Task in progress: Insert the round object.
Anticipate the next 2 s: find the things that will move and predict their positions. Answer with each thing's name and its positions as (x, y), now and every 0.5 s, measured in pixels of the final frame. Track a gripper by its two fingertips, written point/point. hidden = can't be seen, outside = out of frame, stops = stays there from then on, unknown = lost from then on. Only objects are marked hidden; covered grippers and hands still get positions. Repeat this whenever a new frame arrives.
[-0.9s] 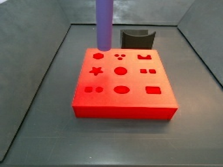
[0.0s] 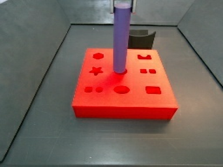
purple cylinder: (121, 39) (121, 43) (120, 47) (122, 52) (125, 62)
robot gripper: (112, 13)/(133, 13) (112, 17)/(132, 17) (112, 21)/(131, 21) (115, 28)/(133, 28) (118, 42)/(136, 42)

